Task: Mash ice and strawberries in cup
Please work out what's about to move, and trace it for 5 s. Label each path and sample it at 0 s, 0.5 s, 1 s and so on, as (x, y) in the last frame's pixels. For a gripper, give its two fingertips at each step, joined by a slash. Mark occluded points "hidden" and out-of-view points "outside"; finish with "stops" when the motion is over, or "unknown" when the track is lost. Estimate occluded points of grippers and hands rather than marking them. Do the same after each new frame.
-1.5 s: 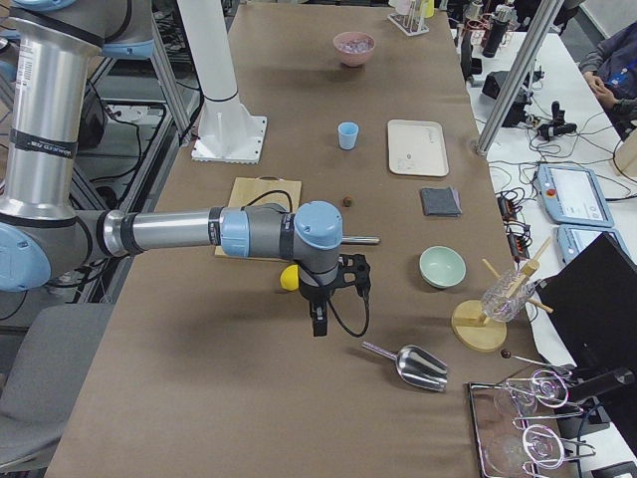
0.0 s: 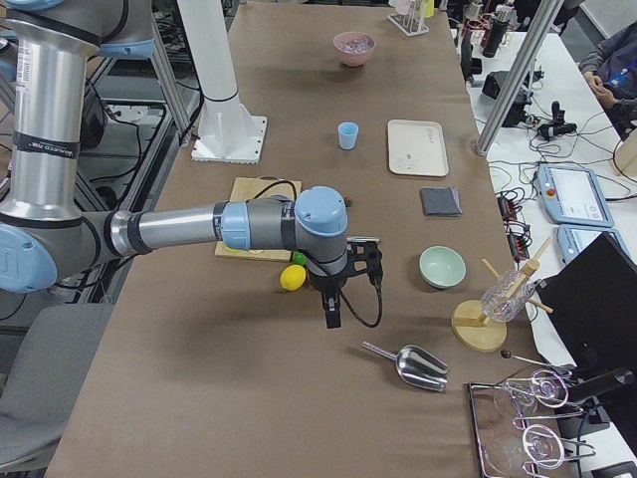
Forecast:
robot's left gripper: outside/(340, 6) outside/(350, 4) outside (371, 6)/(367, 13) (364, 33)/(360, 41) (358, 45)/(354, 52) (354, 48)/(351, 53) (351, 48)/(349, 53) (351, 50)/(348, 54) (350, 50)/(348, 52) (359, 38)/(357, 40)

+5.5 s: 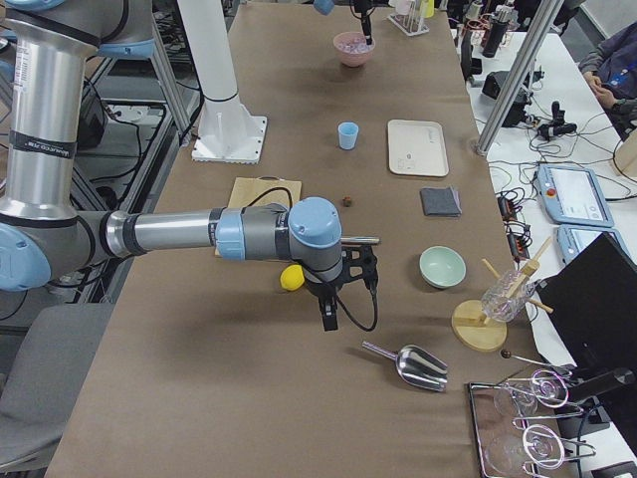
clear ice cube: (369, 44) (360, 83) hidden hidden hidden hidden hidden hidden hidden hidden hidden
robot's left gripper: (370, 47)/(370, 48) (362, 82)/(361, 83) (354, 109)/(354, 110) (350, 118)/(351, 119) (348, 118)/(349, 120) (346, 113)/(347, 117) (343, 86)/(341, 97) (353, 53)/(347, 64) (358, 36)/(349, 47) (361, 37)/(352, 47) (362, 40)/(354, 50)

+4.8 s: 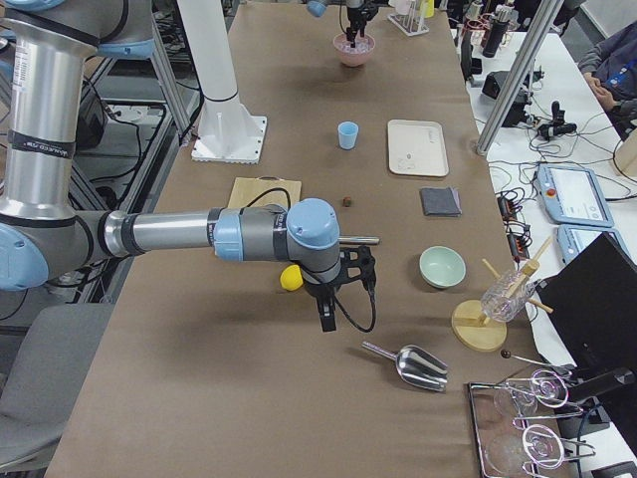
clear ice cube: (357, 48) (357, 48) (357, 48) (357, 48) (357, 48) (361, 45) (366, 42) (370, 41) (374, 41) (375, 48) (371, 66)
robot's left gripper: (362, 39)/(354, 49) (362, 41)/(354, 50) (362, 44)/(356, 51) (362, 45)/(357, 51) (361, 47)/(359, 50) (362, 44)/(360, 46) (368, 41)/(366, 44) (373, 41)/(370, 44) (377, 39)/(374, 42) (380, 40)/(378, 43) (383, 50)/(382, 53)

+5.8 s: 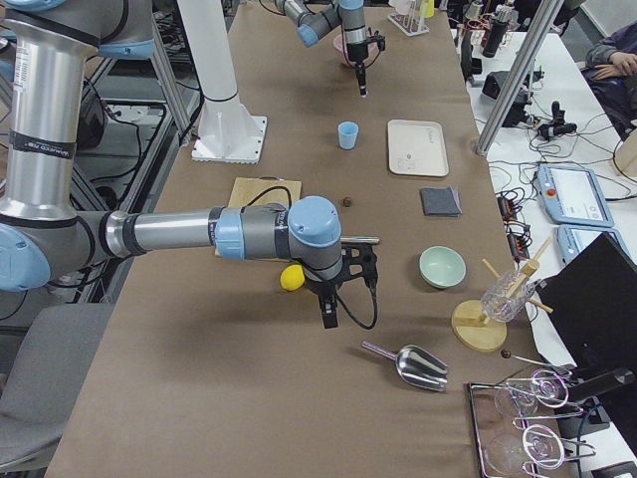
clear ice cube: (364, 96) (354, 113) hidden hidden hidden hidden hidden hidden hidden hidden hidden
robot's left gripper: (362, 97)/(363, 99) (350, 115)/(351, 118) (351, 122)/(351, 124) (349, 116)/(350, 123) (349, 88)/(345, 98) (362, 47)/(356, 58) (362, 29)/(354, 40) (356, 33)/(348, 43) (348, 34)/(339, 42) (350, 39)/(342, 46) (348, 42)/(340, 48)

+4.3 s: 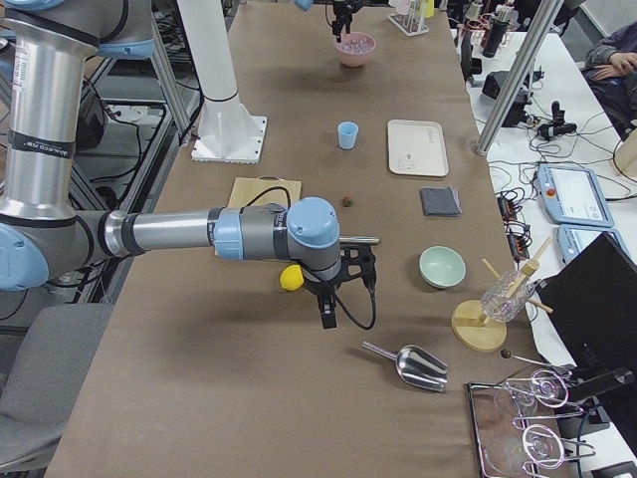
clear ice cube: (343, 45) (343, 45) (343, 45) (343, 45) (343, 45) (343, 45) (345, 43) (348, 40) (353, 41) (360, 48) (367, 54)
robot's left gripper: (349, 37)/(341, 45) (349, 41)/(341, 48) (347, 42)/(339, 48) (347, 43)/(339, 49) (347, 43)/(339, 49) (346, 45)/(340, 49) (346, 44)/(341, 48) (348, 40)/(343, 43) (357, 37)/(352, 41) (365, 40)/(362, 42) (370, 47)/(369, 49)

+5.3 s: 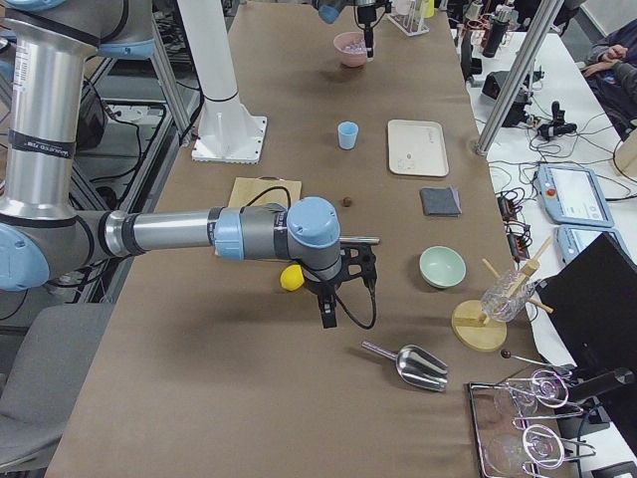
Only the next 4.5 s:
clear ice cube: (370, 58) (362, 81) (354, 105) (348, 119) (346, 123) (346, 123) (346, 123) hidden hidden hidden
robot's left gripper: (371, 59)/(370, 60) (365, 88)/(365, 90) (355, 109)/(355, 111) (345, 120)/(346, 122) (345, 122)/(346, 124) (346, 122)/(347, 124) (345, 119)/(347, 123) (343, 114)/(344, 120) (344, 80)/(341, 91) (355, 38)/(349, 49)

